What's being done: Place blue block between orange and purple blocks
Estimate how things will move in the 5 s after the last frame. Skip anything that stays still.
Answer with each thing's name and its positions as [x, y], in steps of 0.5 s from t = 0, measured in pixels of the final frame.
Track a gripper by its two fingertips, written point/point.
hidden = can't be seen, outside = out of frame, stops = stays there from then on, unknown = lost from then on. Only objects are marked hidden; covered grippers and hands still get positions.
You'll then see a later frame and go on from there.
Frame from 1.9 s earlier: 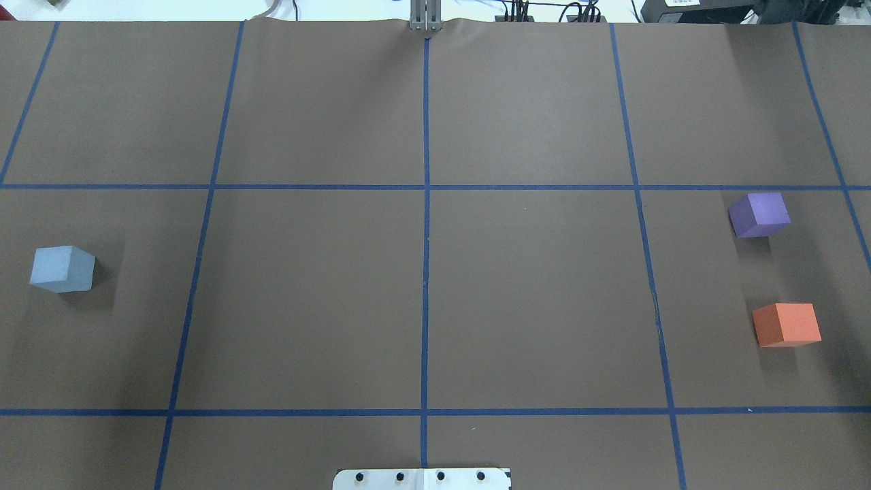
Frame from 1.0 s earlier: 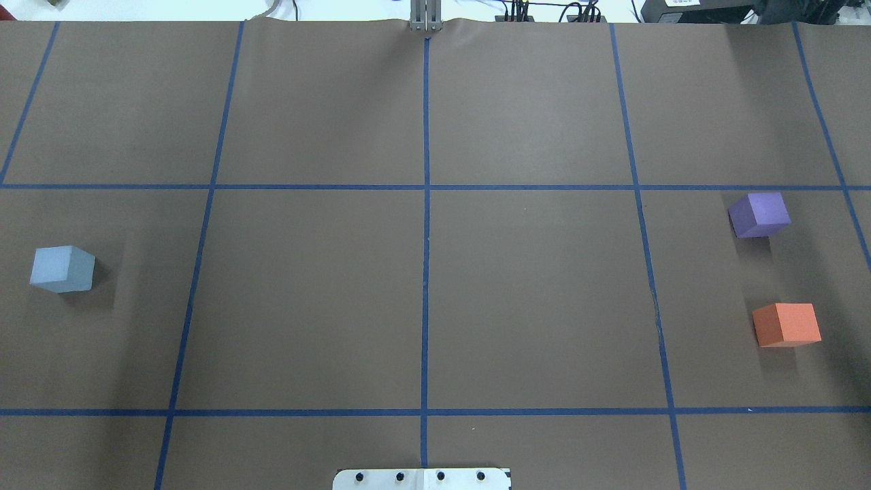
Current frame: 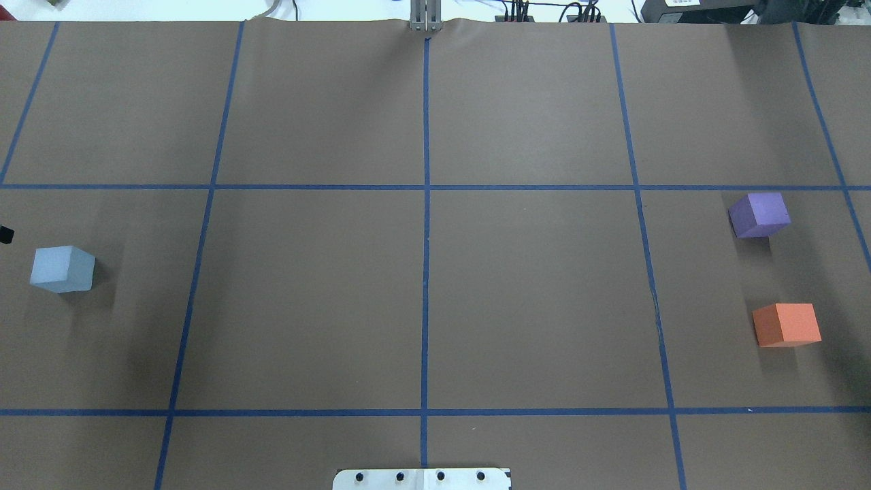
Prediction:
light blue block: [63, 270] [63, 270] [63, 270] [63, 270] [63, 270] [65, 268] [102, 244] [243, 249] [436, 271] [475, 274] [513, 276]
robot's left gripper: outside/[11, 238] [7, 260]/[56, 255] [29, 257]/[78, 255] [33, 266]/[82, 265] [40, 273]/[89, 272] [49, 276]/[94, 276] [96, 251]/[126, 252] [241, 258]/[271, 259] [429, 276]/[460, 277] [513, 275]/[544, 277] [520, 283]/[550, 285]

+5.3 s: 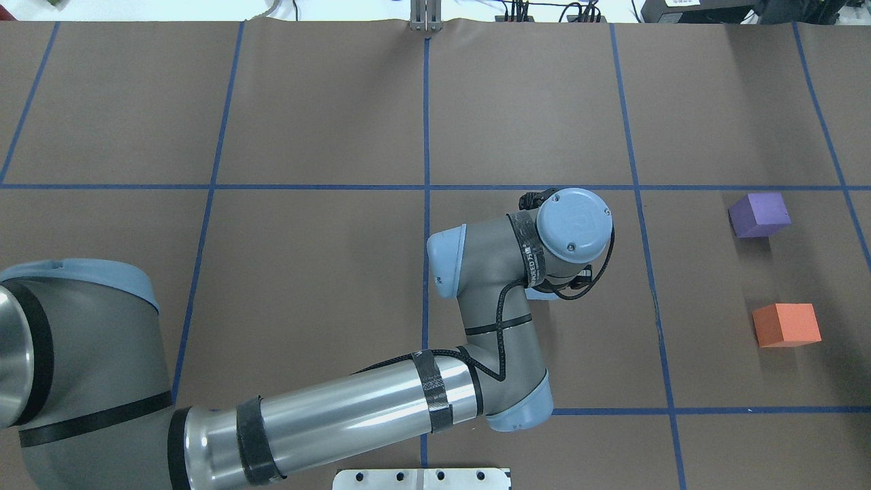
light blue block: [539, 278] [536, 280] [536, 280] [536, 280] [536, 280] [536, 280] [536, 280] [536, 280] [536, 280] [538, 278] [558, 268]
robot's left gripper: [520, 284]/[553, 286] [514, 281]/[563, 282] [490, 262]/[547, 259] [366, 242]/[421, 243] [205, 233]/[257, 243] [160, 239]/[211, 252] stops
robot's right gripper: outside outside outside [800, 202]/[843, 202] [638, 223]/[685, 233] [513, 252]/[566, 262] [503, 259]/[556, 269] [512, 267]/[563, 275] [513, 274]/[564, 280] [517, 282]/[560, 287] [537, 263]/[570, 267]

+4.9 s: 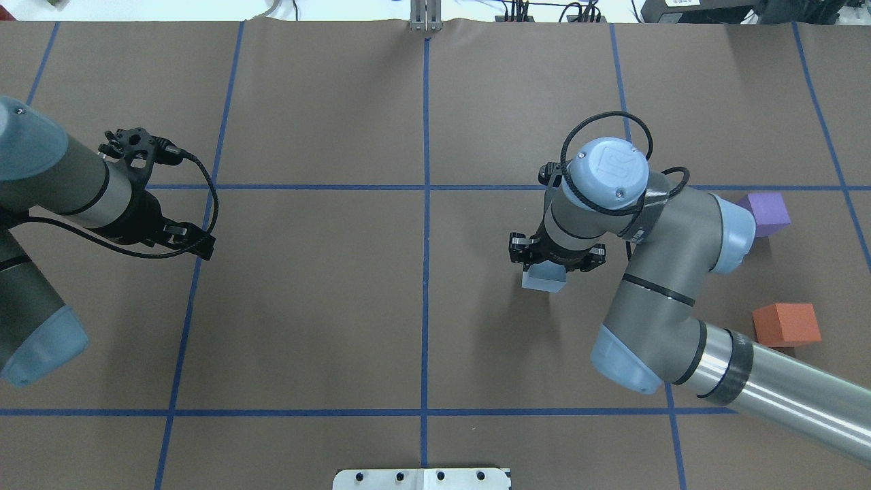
light blue block: [544, 268] [644, 266] [743, 265] [788, 267] [785, 269] [781, 267] [776, 267] stops
robot's right gripper: [531, 268]/[563, 272] [635, 253]/[669, 256] [741, 257]/[776, 258] [772, 269]/[806, 269] [768, 271]/[801, 270] [761, 265]/[793, 265] [759, 267]/[790, 267] [756, 270]/[788, 270] [756, 272]/[787, 271] [748, 269]/[799, 268] [744, 260]/[797, 258]

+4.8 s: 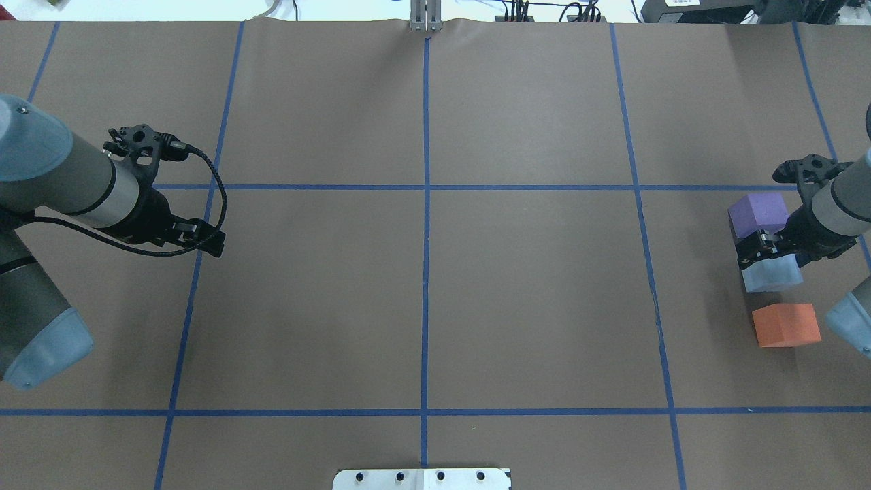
robot's left gripper: [168, 239]/[220, 250] [154, 237]/[207, 248] [69, 221]/[126, 233] outside outside outside outside outside outside outside outside
robot's right gripper: [744, 265]/[796, 263] [764, 251]/[818, 250] [827, 219]/outside outside outside outside outside outside outside outside outside

